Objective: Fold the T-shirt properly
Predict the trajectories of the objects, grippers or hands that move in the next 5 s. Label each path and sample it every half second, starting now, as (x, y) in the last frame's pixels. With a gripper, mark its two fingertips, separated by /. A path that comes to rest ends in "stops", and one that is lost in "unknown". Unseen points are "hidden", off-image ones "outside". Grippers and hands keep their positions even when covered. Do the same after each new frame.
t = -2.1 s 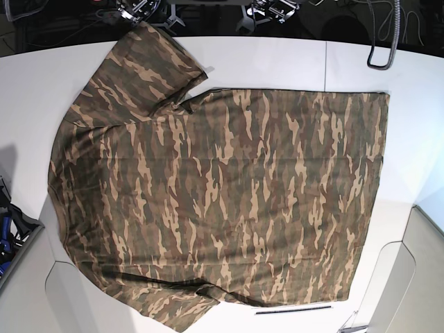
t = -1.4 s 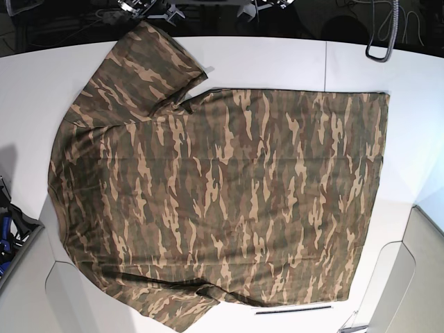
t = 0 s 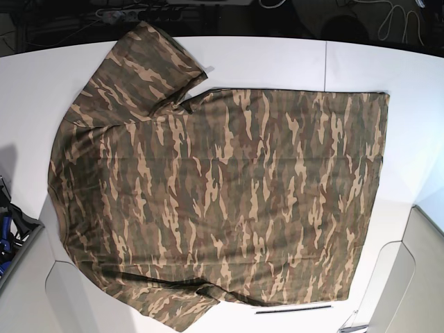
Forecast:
camouflage T-shirt: (211, 185) (211, 185) (211, 185) (211, 185) (211, 185) (211, 185) (210, 186) (209, 187) (209, 197) (212, 228) (216, 235)
robot's left gripper: outside (342, 27)/(328, 18) (397, 81)/(377, 74) (413, 101)/(395, 99) (416, 113)/(398, 114) (406, 109)/(391, 112) (370, 108)/(356, 106) (353, 103)/(351, 103) (364, 137)/(362, 137) (371, 181)/(370, 181) (376, 215)/(375, 215)
robot's right gripper: outside (131, 14)/(127, 18) (100, 59)/(83, 66) (106, 66)/(89, 69) (134, 61)/(117, 64) (139, 60)/(122, 64) (139, 60)/(122, 64) (128, 66)/(128, 66) (96, 138)/(96, 138) (83, 209)/(83, 209) (97, 245)/(97, 245)

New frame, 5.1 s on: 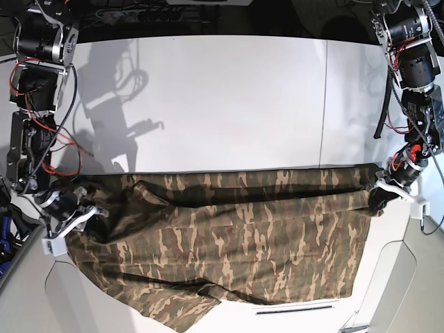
camouflage T-shirt: (216, 236) (216, 236) (215, 236) (215, 236) (214, 236) (214, 235) (213, 229) (211, 207) (210, 187) (210, 173) (207, 164)
robot's left gripper: (373, 211)/(372, 212) (374, 206)/(359, 212) (393, 204)/(379, 210) (390, 179)/(373, 187) (366, 183)/(348, 189) (357, 185)/(356, 186) (366, 182)/(364, 182) (365, 155)/(364, 155) (366, 130)/(364, 130) (365, 111)/(363, 110) (365, 107)/(363, 107)
robot's right gripper: (102, 239)/(102, 239) (103, 228)/(92, 228) (58, 228)/(46, 224) (61, 196)/(43, 188) (76, 193)/(58, 184) (61, 188)/(61, 188) (63, 177)/(62, 177) (57, 142)/(57, 142) (56, 113)/(56, 113) (59, 96)/(58, 96) (50, 89)/(50, 89)

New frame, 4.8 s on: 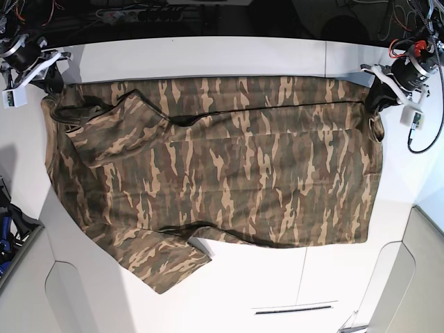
camouflage T-shirt: (210, 168) (203, 157) (202, 151) stops
robot's left gripper: (365, 110)/(363, 109) (361, 99)/(359, 98) (361, 94)/(359, 93) (384, 100)/(368, 93) (424, 126)/(409, 123) (433, 151)/(412, 148) (421, 183)/(401, 180) (397, 208)/(379, 208) (385, 206)/(368, 209) (366, 206)/(349, 210) (352, 215)/(337, 218)
robot's right gripper: (58, 90)/(57, 90) (40, 84)/(40, 84) (41, 72)/(40, 72) (9, 95)/outside outside (13, 179)/(3, 177) (42, 208)/(32, 205) (53, 222)/(43, 218) (52, 207)/(41, 203) (52, 199)/(42, 195) (78, 206)/(68, 202)

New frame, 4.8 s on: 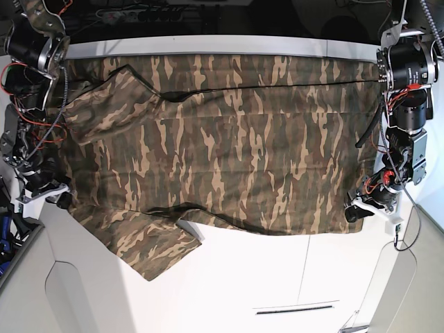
camouflage T-shirt: (203, 151) (206, 152) (208, 152) (206, 141) (205, 123) (203, 118) (203, 118) (203, 118) (209, 112) (215, 105) (218, 99)
robot's left gripper: (356, 212)/(339, 216) (346, 215)/(343, 215) (351, 228)/(350, 228) (370, 205)/(369, 205) (363, 165)/(362, 164) (355, 143)/(354, 142) (351, 143)/(350, 142) (351, 143)/(350, 142) (356, 144)/(355, 143) (372, 141)/(371, 140) (368, 124)/(358, 116)
robot's right gripper: (68, 204)/(58, 200) (80, 206)/(78, 206) (84, 226)/(83, 225) (69, 203)/(68, 203) (46, 153)/(45, 153) (50, 150)/(34, 146) (48, 194)/(33, 188) (120, 191)/(104, 189) (127, 201)/(126, 201) (98, 138)/(97, 139) (102, 107)/(83, 109)

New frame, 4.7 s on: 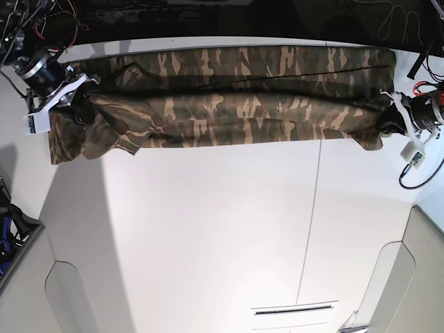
camouflage T-shirt: (218, 99) (218, 99) (218, 99) (218, 99) (218, 99) (225, 104) (232, 110) (224, 111) (212, 110) (205, 109) (205, 109)
robot's left gripper: (375, 128)/(374, 127) (373, 127)/(363, 120) (411, 147)/(396, 143) (406, 136)/(386, 135) (405, 110)/(384, 112) (375, 99)/(357, 97) (373, 130)/(371, 130) (386, 158)/(383, 157) (292, 136)/(281, 126) (250, 120)/(233, 100) (238, 111)/(225, 89)
robot's right gripper: (89, 122)/(88, 122) (104, 110)/(85, 113) (90, 137)/(90, 137) (98, 129)/(97, 129) (128, 117)/(128, 117) (128, 120)/(128, 120) (129, 124)/(128, 124) (127, 137)/(127, 137) (102, 141)/(102, 141) (95, 138)/(77, 140) (93, 117)/(68, 115)

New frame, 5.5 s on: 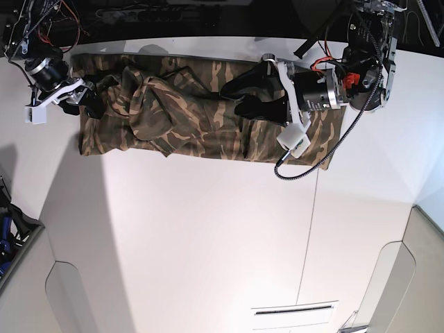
camouflage T-shirt: (205, 109) (188, 117) (171, 125) (184, 126) (204, 125) (221, 125) (223, 123) (226, 115) (227, 113) (227, 115) (226, 123)
robot's left gripper: (238, 110)/(225, 88) (267, 132)/(252, 113) (309, 114)/(292, 101) (271, 92)/(252, 78) (291, 99)/(273, 87) (332, 108)/(316, 100) (308, 93)/(295, 82) (309, 100)/(295, 89) (306, 98)/(301, 93) (240, 72)/(238, 69) (245, 94)/(242, 92)
robot's right gripper: (102, 112)/(83, 109) (101, 107)/(99, 107) (53, 149)/(52, 149) (162, 175)/(160, 175) (279, 129)/(258, 144) (287, 147)/(271, 161) (197, 151)/(197, 151) (276, 74)/(276, 74) (285, 136)/(285, 136) (203, 199)/(203, 199) (200, 177)/(200, 177)

